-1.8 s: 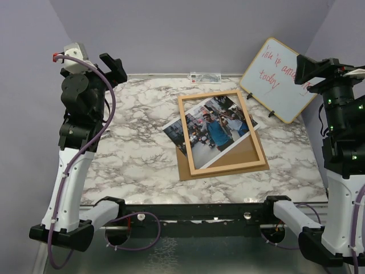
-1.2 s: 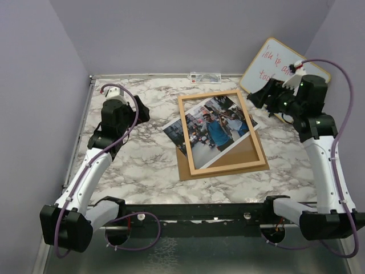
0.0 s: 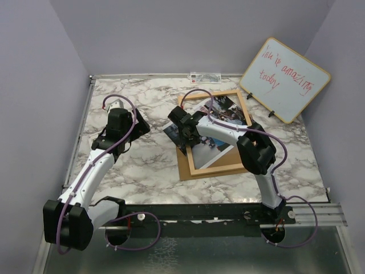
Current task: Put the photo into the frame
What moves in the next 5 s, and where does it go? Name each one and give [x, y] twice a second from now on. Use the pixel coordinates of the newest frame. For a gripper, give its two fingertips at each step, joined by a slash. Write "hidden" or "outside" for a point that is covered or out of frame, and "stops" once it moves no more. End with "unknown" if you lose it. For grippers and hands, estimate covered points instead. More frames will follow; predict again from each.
wooden picture frame: [218, 131] [218, 130] [216, 131] [214, 132] [212, 130] [209, 128] [205, 113] [191, 98] [161, 94] [151, 111] [153, 122]
robot's left gripper: [131, 134]/[148, 125] [141, 132]/[157, 124] [172, 131]/[183, 123] [184, 129]/[188, 125] [186, 123]/[188, 120] [185, 119]/[187, 117] [177, 109]/[188, 96] [146, 82]/[155, 68] [123, 102]/[135, 86] [110, 127]/[125, 113] [109, 134]/[125, 121]
robot's right gripper: [186, 145]/[193, 144] [189, 143]/[190, 143] [188, 144]/[189, 144] [187, 146]/[188, 146] [183, 143]/[196, 140] [189, 145]/[194, 143] [190, 136]/[195, 134] [182, 107]/[187, 106] [153, 103]/[157, 103] [149, 106]/[151, 108] [165, 120]/[167, 123]

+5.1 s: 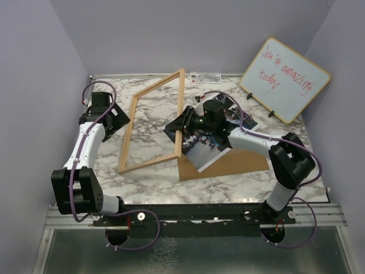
robot's left gripper: [110, 136]/[126, 123] [112, 147]/[128, 136] [112, 147]/[128, 137] [122, 142]/[138, 132] [130, 142]/[147, 133] [164, 138]/[180, 135] [216, 134]/[230, 135] [232, 139]/[240, 141] [230, 141]/[237, 142] stops
robot's right gripper: [167, 126]/[169, 129] [174, 138]/[183, 144] [175, 138]/[185, 142] [174, 135]/[186, 136] [180, 141]/[191, 142] [223, 141]/[235, 145] [263, 138]/[272, 149] [265, 142]/[271, 152] [259, 137]/[263, 146] [257, 134]/[259, 140] [254, 135]/[256, 139]

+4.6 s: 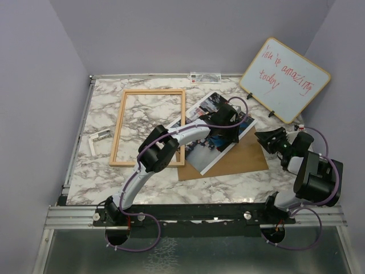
clear plastic sheet: [222, 140] [222, 140] [222, 140] [228, 136] [235, 130] [242, 124] [248, 120] [255, 116] [254, 112] [245, 114] [234, 126]
robot's left gripper: [230, 140]/[237, 142] [230, 140]/[237, 142] [231, 141]/[237, 142] [228, 140]/[236, 142] [220, 127]/[233, 129] [213, 117]/[230, 120] [205, 104]/[224, 107] [184, 94]/[204, 92] [177, 84]/[196, 83] [196, 83]/[208, 81] [185, 101]/[194, 96]
robot's right gripper: [256, 133]/[258, 139] [254, 135]/[254, 139] [249, 137]/[249, 139] [249, 134]/[249, 134] [256, 121]/[256, 121] [268, 115]/[268, 115] [283, 107]/[283, 107] [291, 95]/[291, 95] [277, 94]/[277, 94] [275, 89]/[275, 89] [261, 100]/[261, 100]

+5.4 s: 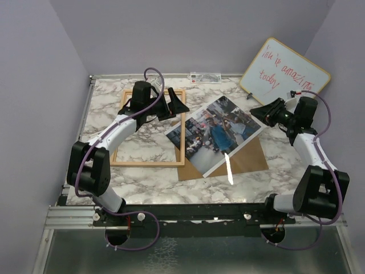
wooden picture frame: [151, 127] [151, 127] [151, 127] [150, 128] [150, 128] [151, 129] [155, 134] [159, 139] [160, 142] stops
clear plastic sheet: [226, 134] [220, 144] [215, 150] [220, 140] [229, 126] [238, 114] [238, 113] [238, 114] [237, 114] [221, 113] [192, 109]
robot's left gripper: [176, 114]/[189, 109] [177, 130]/[191, 125] [178, 134]/[192, 129] [178, 120]/[193, 117] [175, 121]/[186, 119] [179, 134]/[186, 134] [184, 138]/[186, 138] [194, 146]/[196, 145] [190, 144]/[202, 141] [144, 112]/[159, 105] [103, 116]/[119, 107]
robot's right gripper: [252, 110]/[253, 112] [243, 124]/[246, 132] [236, 140]/[238, 145] [243, 132]/[243, 132] [252, 111]/[252, 111] [257, 99]/[257, 99] [260, 93]/[260, 93] [262, 98]/[262, 98] [260, 99]/[260, 99] [236, 96]/[236, 96] [191, 96]/[191, 96]

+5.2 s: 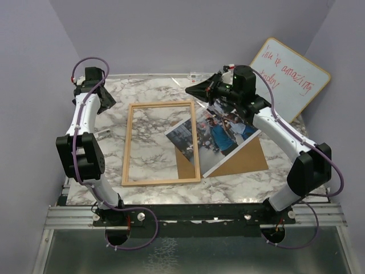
clear plastic sheet: [182, 108] [168, 108] [154, 114] [151, 131] [159, 140] [160, 142] stops
robot's left gripper: [91, 119]/[107, 108] [86, 122]/[102, 110] [80, 125]/[94, 112] [84, 131]/[98, 120] [91, 140]/[105, 129] [103, 139]/[116, 129] [113, 135]/[124, 126] [115, 137]/[125, 128] [118, 138]/[128, 130] stops
robot's right gripper: [187, 90]/[187, 90] [176, 86]/[176, 86] [154, 92]/[154, 92] [161, 114]/[161, 114] [176, 114]/[176, 114] [175, 118]/[175, 118] [176, 119]/[176, 119] stops

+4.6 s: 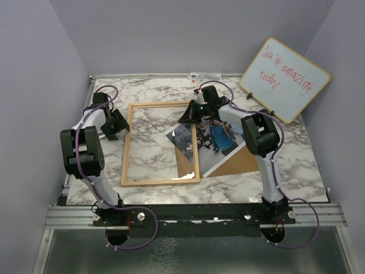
robot's left gripper: [119, 138]/[129, 131] [119, 139]/[129, 131] [119, 139]/[129, 131] [120, 137]/[129, 130] [124, 135]/[129, 132] [124, 136]/[129, 132] [123, 136]/[128, 132] [121, 131]/[128, 126] [120, 125]/[126, 121] [119, 122]/[125, 118] [121, 126]/[124, 123]
robot's right gripper: [179, 122]/[179, 122] [178, 122]/[178, 122] [177, 125]/[179, 126] [178, 127]/[178, 127] [177, 126]/[177, 126] [176, 129]/[176, 129] [175, 129]/[175, 129] [176, 131]/[176, 131] [176, 131]/[178, 133] [176, 131]/[176, 131] [173, 129]/[173, 129]

